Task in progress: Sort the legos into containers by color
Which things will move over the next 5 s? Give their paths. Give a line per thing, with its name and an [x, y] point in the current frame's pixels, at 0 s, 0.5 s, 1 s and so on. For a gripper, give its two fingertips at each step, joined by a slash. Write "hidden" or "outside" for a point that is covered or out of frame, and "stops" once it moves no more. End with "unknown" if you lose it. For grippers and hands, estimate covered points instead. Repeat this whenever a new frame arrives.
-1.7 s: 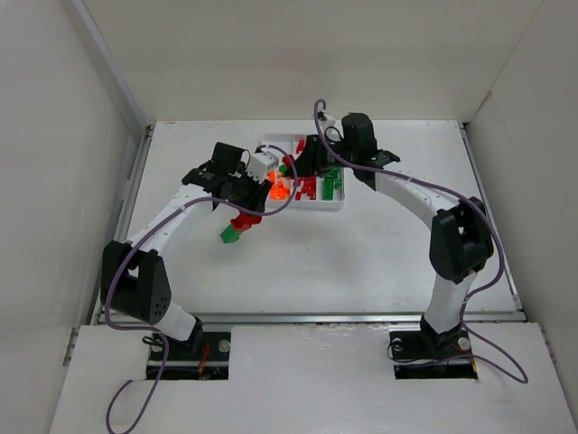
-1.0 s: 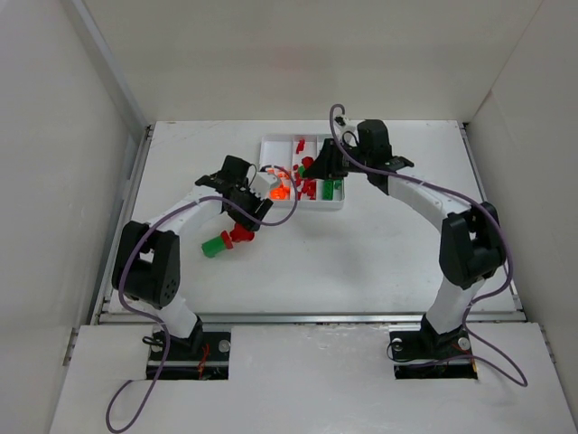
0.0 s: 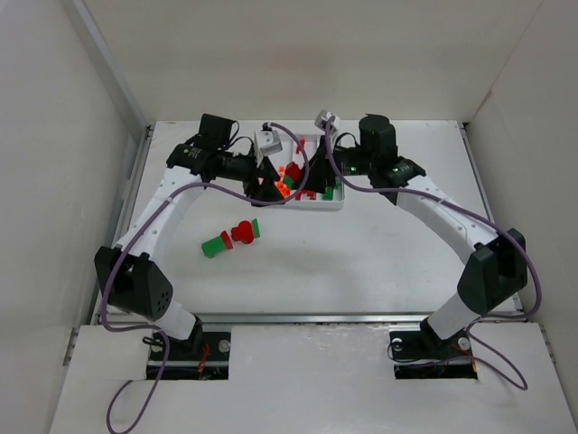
red rounded lego brick: [293, 171] [299, 166] [305, 161] [310, 158] [307, 158] [299, 160] [299, 160] [299, 160] hidden hidden hidden
small green lego brick: [287, 182] [284, 186] [280, 191] [274, 192] [268, 190] [269, 192] [273, 198] [276, 201] stops
robot's left gripper: [281, 179]/[286, 200] [286, 178]/[289, 198] [287, 188]/[288, 196] [270, 195]/[275, 201] [266, 189]/[272, 194] [267, 188]/[272, 193] [275, 191]/[274, 202] [279, 200]/[278, 211] stops
robot's right gripper: [292, 185]/[295, 177] [287, 192]/[288, 184] [286, 192]/[288, 184] [311, 155]/[318, 155] [302, 158]/[313, 161] [299, 161]/[321, 163] [291, 196]/[301, 168] [281, 215]/[285, 186] [277, 210]/[279, 196] stops

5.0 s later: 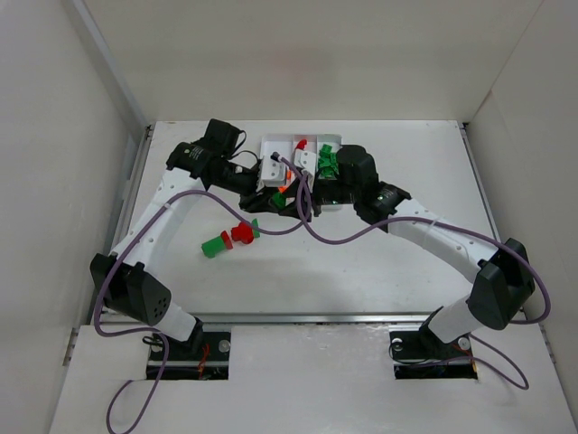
small green lego brick: [278, 201] [275, 203] [275, 204] [275, 204] [279, 196] [314, 174] [329, 177] [329, 177] hidden hidden [329, 177]
robot's left gripper: [281, 198]/[280, 209] [278, 201]/[277, 212] [278, 202]/[277, 213] [279, 202]/[278, 213] [279, 191]/[278, 222] [237, 170]/[259, 196] [203, 166]/[238, 175] [233, 200]/[255, 222] [232, 218]/[247, 246] [240, 225]/[247, 241] [246, 209]/[255, 223]
robot's right gripper: [278, 211]/[280, 196] [278, 213]/[280, 196] [278, 214]/[280, 196] [276, 212]/[278, 202] [278, 205]/[281, 194] [314, 175]/[321, 171] [325, 179]/[336, 176] [321, 177]/[342, 171] [314, 183]/[335, 173] [313, 184]/[333, 174] [309, 178]/[333, 166]

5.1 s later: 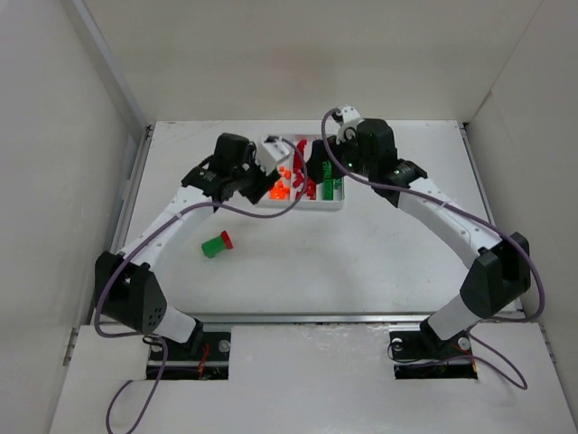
red flower-shaped lego: hidden [277, 184] [295, 236] [296, 246] [296, 248] hidden hidden [310, 192] [311, 196] [312, 190] [316, 175]
red oval lego brick: hidden [284, 181] [291, 232] [292, 241] hidden hidden hidden [301, 193] [300, 193] hidden hidden
flat green lego piece: hidden [293, 177] [285, 227] [285, 234] hidden hidden hidden hidden hidden hidden hidden
robot's left gripper: [255, 176]/[266, 190] [268, 173]/[275, 181] [272, 187]/[275, 190] [284, 217]/[288, 249] [306, 229]/[291, 258] [299, 233]/[288, 250] [297, 224]/[292, 244] [300, 185]/[307, 206] [299, 189]/[307, 209] [294, 184]/[304, 204] [264, 200]/[275, 217]
robot's right gripper: [302, 168]/[326, 158] [285, 167]/[298, 163] [289, 173]/[302, 173] [311, 184]/[332, 182] [316, 191]/[337, 188] [319, 189]/[340, 186] [326, 185]/[348, 182] [309, 179]/[330, 175] [301, 187]/[317, 186] [299, 190]/[306, 190] [314, 175]/[322, 176]

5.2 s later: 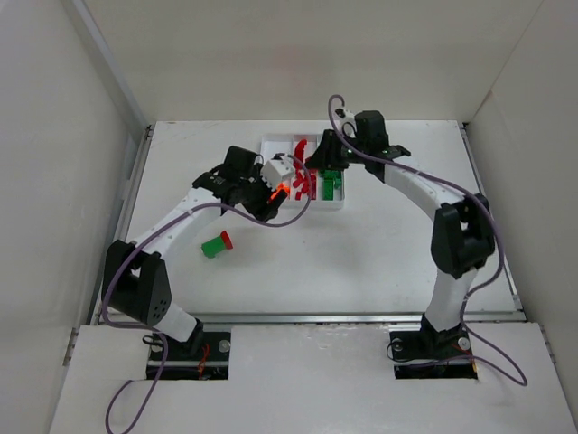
red flower-shaped lego: [310, 166] [299, 182] stops
red oval lego brick: hidden hidden hidden [266, 155] [264, 154] [264, 154] hidden [250, 141] hidden [305, 172] [307, 177]
flat green lego piece: hidden hidden [264, 170] [263, 163] [262, 162] [261, 162] [262, 172] [291, 176] [321, 176] [323, 185] [323, 185]
robot's left gripper: [262, 198]/[275, 214] [264, 182]/[278, 195] [256, 155]/[275, 159] [252, 153]/[274, 147] [252, 153]/[273, 146] [252, 151]/[273, 144] [251, 151]/[272, 144] [232, 134]/[252, 126] [246, 150]/[267, 147] [280, 160]/[299, 162] [294, 173]/[311, 178]
robot's right gripper: [305, 165]/[313, 166] [295, 170]/[314, 170] [321, 168]/[344, 160] [276, 163]/[297, 162] [256, 161]/[274, 161] [257, 157]/[265, 157] [258, 159]/[264, 159] [279, 184]/[285, 182] [330, 169]/[338, 170] [320, 167]/[343, 166] [337, 145]/[363, 144]

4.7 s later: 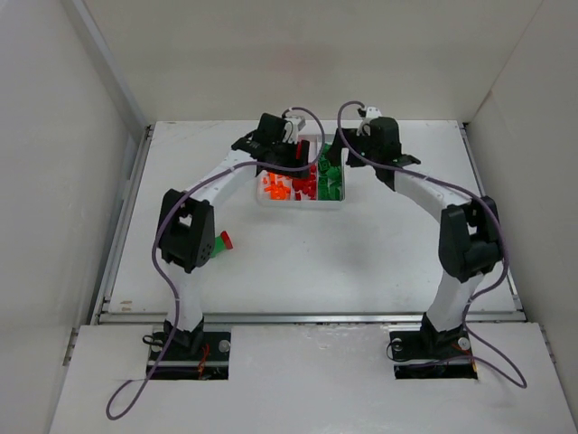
red oval lego brick: [305, 172] [308, 183] [309, 185] [309, 184] [309, 184] [309, 184] [309, 184] [309, 184] hidden hidden hidden
red flared lego piece: [226, 240] [226, 240] [226, 240] [226, 240] hidden hidden hidden [259, 195] [273, 196] [272, 195] [278, 186]
green lego brick: [218, 244] hidden [218, 244] [218, 244] hidden hidden hidden hidden [266, 204] stops
green rounded lego brick: [209, 249] hidden [209, 249] [209, 249] hidden hidden hidden hidden [260, 209] stops
robot's left gripper: [290, 171]/[307, 175] [298, 171]/[316, 179] [286, 154]/[314, 169] [197, 143]/[228, 171] [203, 232]/[217, 263] [205, 235]/[215, 257] [218, 240]/[221, 249] [251, 185]/[254, 196] [266, 199]/[268, 210] [266, 201]/[268, 212] [254, 202]/[259, 211]
robot's right gripper: [326, 155]/[350, 153] [342, 152]/[367, 151] [346, 149]/[372, 148] [351, 144]/[387, 132] [342, 160]/[375, 145] [336, 164]/[368, 147] [328, 165]/[358, 148] [296, 184]/[311, 154] [274, 209]/[275, 179] [270, 205]/[270, 194] [281, 177]/[283, 170]

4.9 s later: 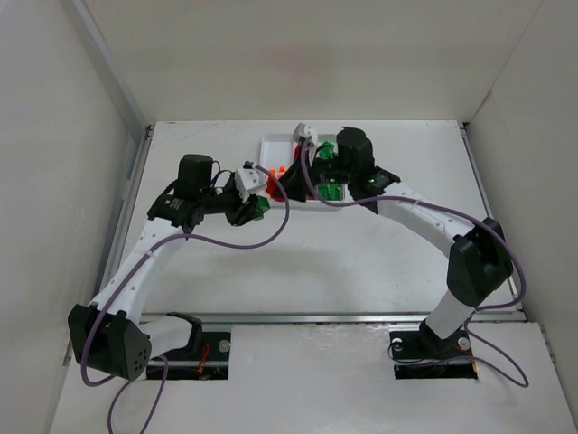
red flared lego piece: [275, 188] [290, 175] [305, 161] stops
green lego brick: [263, 204] [258, 201] [252, 197] [257, 200] [262, 202] [264, 203] [265, 203] [266, 204] [267, 201] [296, 171] [318, 153]
green rounded lego brick: [257, 212] [252, 208] [247, 205] [252, 207] [256, 208] [258, 209] [259, 210] [259, 210] [259, 210] [255, 210] [253, 209]
robot's left gripper: [259, 201]/[263, 211] [245, 195]/[251, 203] [243, 193]/[250, 201] [252, 196]/[258, 205] [262, 198]/[264, 209] [263, 201]/[265, 212] [264, 201]/[265, 212] [261, 203]/[264, 226] [261, 206]/[263, 216] [253, 209]/[256, 219] [252, 204]/[256, 213]
robot's right gripper: [274, 192]/[276, 183] [295, 139]/[302, 138] [298, 150]/[321, 152] [296, 162]/[312, 147] [273, 212]/[273, 188] [267, 217]/[266, 197] [265, 212]/[264, 201] [265, 212]/[265, 202] [265, 211]/[264, 200] [299, 175]/[302, 168] [327, 161]/[334, 161]

